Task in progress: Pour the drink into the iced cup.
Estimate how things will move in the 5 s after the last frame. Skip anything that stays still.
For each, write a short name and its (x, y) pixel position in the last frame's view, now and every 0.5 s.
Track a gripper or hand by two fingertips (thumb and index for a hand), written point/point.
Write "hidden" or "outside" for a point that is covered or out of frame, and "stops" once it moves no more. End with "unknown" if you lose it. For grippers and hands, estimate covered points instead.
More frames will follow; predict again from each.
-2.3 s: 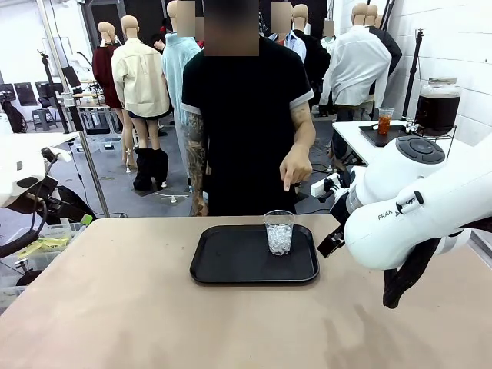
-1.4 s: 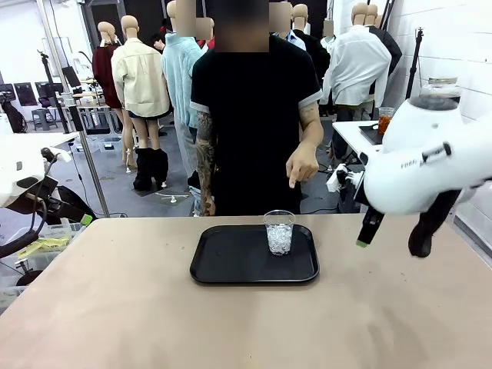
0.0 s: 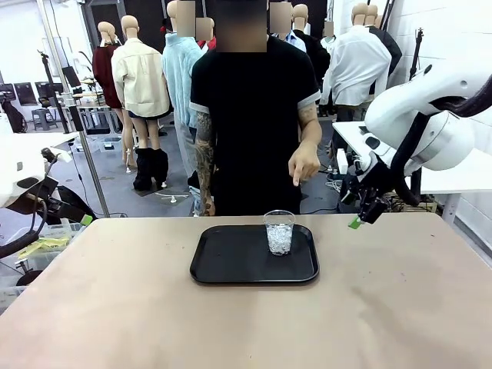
robot's right gripper: (343, 205)/(349, 227) (316, 219)/(325, 238) (302, 217)/(306, 232) (296, 219)/(298, 233) (287, 226)/(289, 240) (280, 228)/(283, 243) (276, 231)/(279, 246) (273, 234)/(277, 248) stops

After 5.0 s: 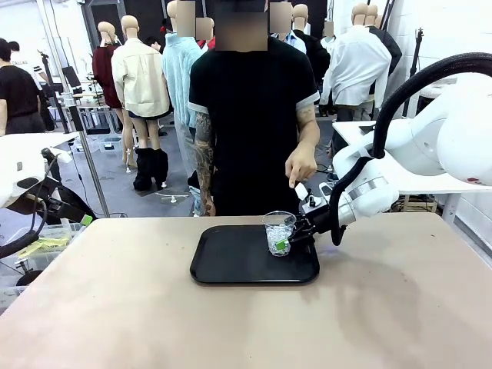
clear plastic cup with ice: (279, 233) (279, 233) (285, 195) (300, 171) (304, 168) (305, 166) (304, 165) (304, 164) (299, 158) (297, 149) (296, 147)
hand on the right: (288, 176)/(291, 188) (288, 176)/(291, 188) (290, 180)/(295, 183) (284, 181)/(302, 201) (285, 185)/(308, 204) (288, 186)/(302, 199) (290, 185)/(297, 195) (291, 183)/(296, 193) (285, 174)/(309, 172) (285, 163)/(312, 157) (284, 160)/(311, 154)
robot's right gripper: (273, 235)/(275, 246) (273, 235)/(275, 246) (281, 199)/(281, 210) (296, 174)/(295, 183) (301, 170)/(299, 179) (301, 170)/(299, 179) (300, 169)/(298, 178) (301, 168)/(299, 177) (329, 167)/(326, 178) (418, 190)/(399, 193) outside/(459, 206)

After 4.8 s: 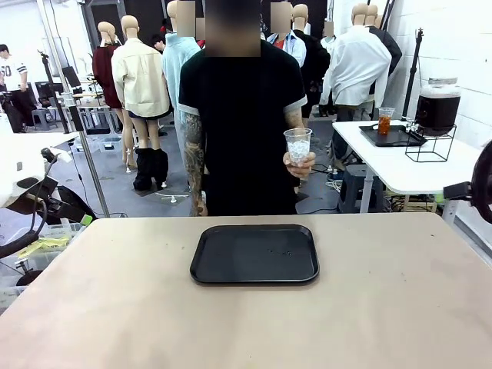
clear plastic cup with ice: (298, 148) (293, 145) (290, 142) (310, 136) (348, 125) (372, 132) (390, 138) (400, 140) stops
hand on the left: (205, 216)/(200, 223) (205, 216)/(199, 223) (208, 215)/(203, 222) (256, 190)/(253, 196) (345, 130)/(348, 135) (385, 127)/(389, 133) (406, 122)/(411, 126) (416, 113)/(423, 115) (416, 116)/(422, 116) stops
hand on the right: (286, 161)/(313, 155) (281, 158)/(308, 152) (279, 155)/(305, 149) (299, 145)/(324, 140) (339, 127)/(361, 122) (365, 129)/(382, 129) (387, 136)/(397, 135) (400, 140)/(407, 135) stops
robot's right gripper: (470, 204)/(439, 199) outside/(466, 214) stops

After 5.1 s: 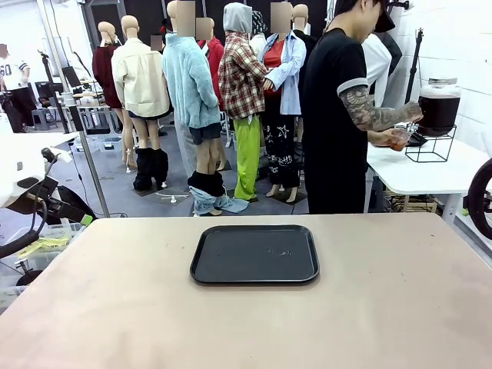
clear plastic cup with ice: (401, 138) (401, 138) (401, 139) (400, 140) (389, 138) (382, 130) (391, 129) stops
hand on the left: (415, 119)/(421, 117) (415, 119)/(421, 117) (414, 119)/(421, 118) (413, 118)/(417, 119) (410, 131)/(414, 135) (401, 159)/(406, 162) (385, 164)/(389, 168) (364, 167)/(364, 173) (295, 204)/(290, 211) (251, 210)/(246, 217) (225, 214)/(220, 220)
hand on the right: (401, 136)/(407, 135) (401, 137)/(407, 135) (401, 138)/(407, 135) (401, 141)/(407, 136) (388, 135)/(397, 134) (385, 128)/(391, 123) (396, 128)/(397, 121) (397, 131)/(396, 123) (356, 147)/(364, 141) (325, 187)/(332, 189) (306, 211)/(314, 218)

